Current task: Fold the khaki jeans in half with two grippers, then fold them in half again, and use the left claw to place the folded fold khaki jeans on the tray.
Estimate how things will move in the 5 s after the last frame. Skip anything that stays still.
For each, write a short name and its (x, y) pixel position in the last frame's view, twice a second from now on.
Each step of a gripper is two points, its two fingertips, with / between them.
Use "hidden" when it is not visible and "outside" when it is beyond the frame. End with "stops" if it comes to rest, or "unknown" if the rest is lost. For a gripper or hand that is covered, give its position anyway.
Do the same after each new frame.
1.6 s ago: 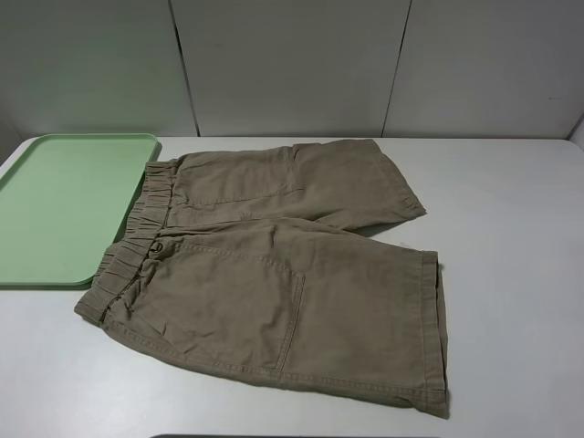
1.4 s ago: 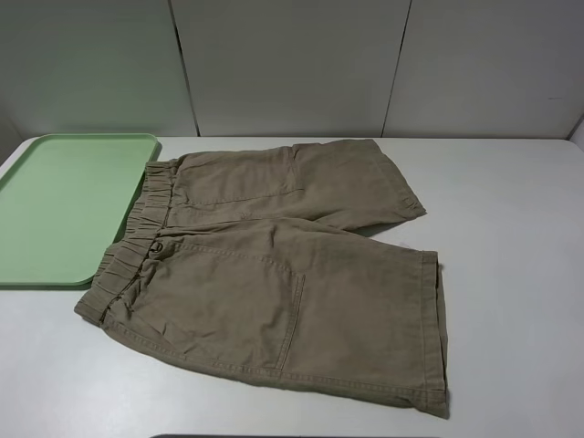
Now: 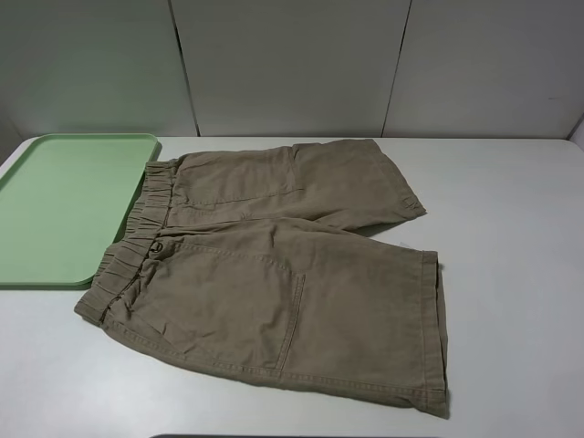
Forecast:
khaki jeans: (276, 271) (276, 271) (276, 271) (276, 271) (276, 271) (276, 271) (277, 271) (278, 270) (279, 267) (281, 262) (283, 239)
left gripper: outside (78, 296)/(73, 208) (102, 313)/(110, 229) (119, 342)/(140, 270) (125, 357)/(146, 296) (128, 362)/(150, 310) (131, 353)/(149, 317) (140, 333)/(149, 317) (142, 313)/(146, 307) (137, 294)/(140, 289) (122, 272)/(125, 268)
right gripper: outside (493, 272)/(517, 218) (409, 350)/(437, 262) (380, 394)/(388, 303) (376, 415)/(379, 331) (377, 426)/(387, 359) (377, 416)/(388, 372) (378, 396)/(384, 377) (380, 383)/(383, 376) (382, 368)/(384, 362) (382, 297)/(385, 291)

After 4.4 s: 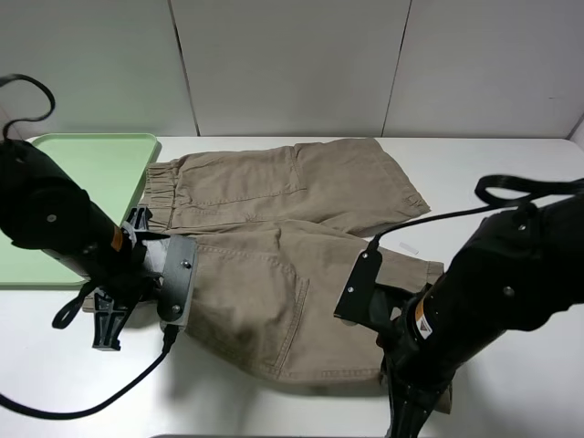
khaki jeans: (281, 265) (282, 243) (292, 208) (290, 198) (277, 194) (281, 195) stops
left gripper: (139, 297)/(142, 291) (122, 275)/(126, 270) (125, 257)/(128, 252) (130, 206)/(134, 201) (155, 172)/(159, 169) (182, 172)/(186, 169) (192, 179)/(197, 172) (189, 193)/(201, 172) (173, 188)/(188, 175) (121, 165)/(134, 156) (69, 152)/(78, 141)
right gripper: (382, 376)/(384, 370) (381, 309)/(384, 303) (394, 195)/(398, 189) (389, 152)/(393, 146) (368, 140)/(373, 136) (369, 143)/(374, 139) (370, 149)/(375, 144) (368, 168)/(379, 153) (352, 182)/(392, 155) (355, 188)/(410, 161) (357, 196)/(413, 173)

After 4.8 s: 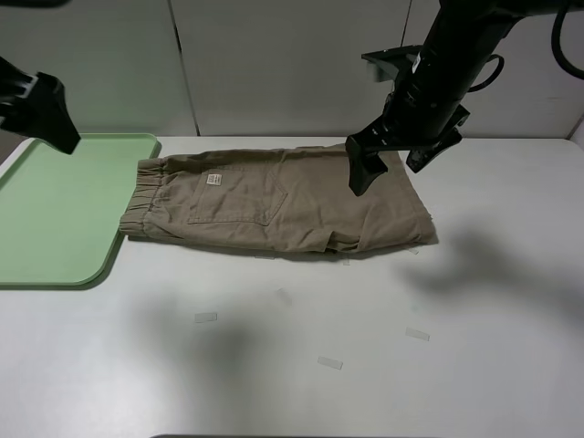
khaki jeans: (280, 200) (280, 200) (280, 200) (280, 200) (280, 200) (280, 200) (280, 200) (280, 200) (280, 200) (285, 199) (310, 196)
right gripper: (357, 195)/(413, 172) (357, 197)/(413, 174) (355, 198)/(412, 175) (354, 197)/(411, 175) (349, 193)/(406, 171) (344, 189)/(401, 168) (344, 185)/(399, 166) (357, 182)/(410, 167) (381, 195)/(431, 180) (385, 196)/(429, 183) (411, 179)/(437, 171)

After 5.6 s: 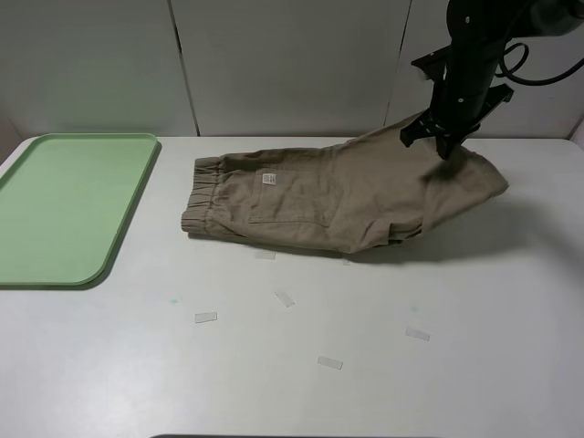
khaki jeans: (340, 192) (414, 197) (424, 201) (399, 206) (360, 204) (356, 204) stops
right gripper: (443, 159)/(447, 157) (524, 160)/(529, 159) (519, 162)/(524, 160) (436, 163)/(442, 161) (349, 161)/(356, 160) (322, 170)/(334, 171) (280, 167)/(337, 177) (330, 201)/(383, 204) (388, 239)/(433, 233) (447, 277)/(482, 261) outside

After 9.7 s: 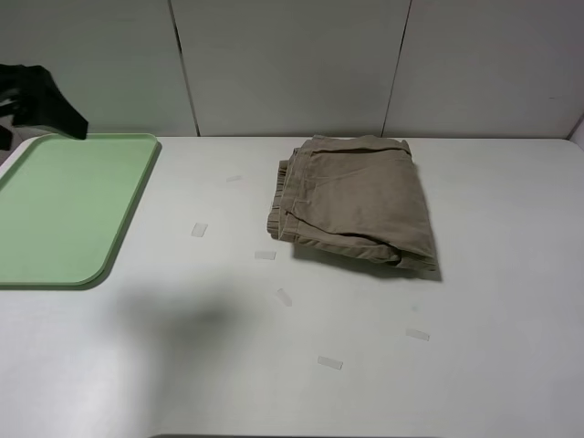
khaki jeans: (354, 201) (354, 201) (354, 201) (354, 201) (360, 203) (363, 205) (350, 204) (290, 199) (203, 192) (142, 192) (81, 193)
left gripper: (9, 150)/(85, 138) (122, 159)/(188, 156) (235, 169)/(292, 173) (267, 194)/(321, 199) (287, 199)/(323, 200) (306, 199)/(321, 198) (302, 187)/(308, 186) (249, 166)/(256, 164) (173, 145)/(181, 142) (102, 155)/(110, 153) (31, 166)/(38, 163)

